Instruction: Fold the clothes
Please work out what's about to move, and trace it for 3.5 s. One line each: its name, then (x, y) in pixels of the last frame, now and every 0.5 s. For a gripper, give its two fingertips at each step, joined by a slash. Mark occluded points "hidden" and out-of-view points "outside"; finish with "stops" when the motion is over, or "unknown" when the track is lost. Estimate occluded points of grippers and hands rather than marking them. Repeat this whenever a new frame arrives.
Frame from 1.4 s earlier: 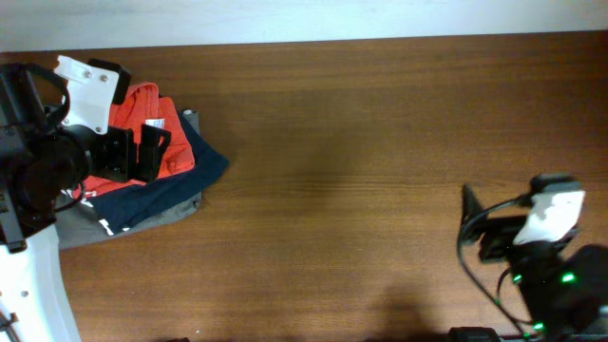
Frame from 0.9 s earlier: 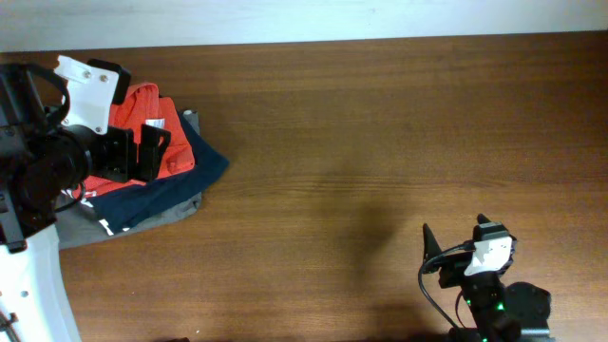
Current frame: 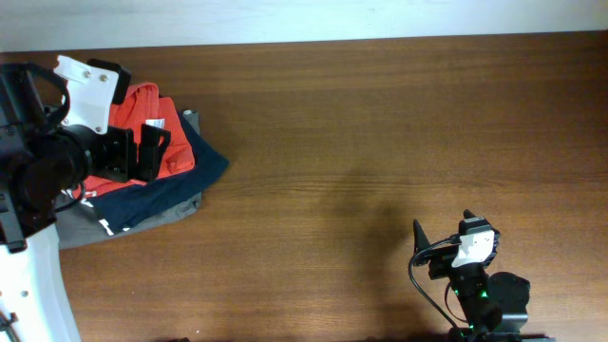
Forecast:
robot's left gripper: (110, 126)/(171, 140) (106, 129)/(168, 142) (98, 143)/(168, 160) (146, 219)/(202, 231) (169, 223)/(218, 237) stops

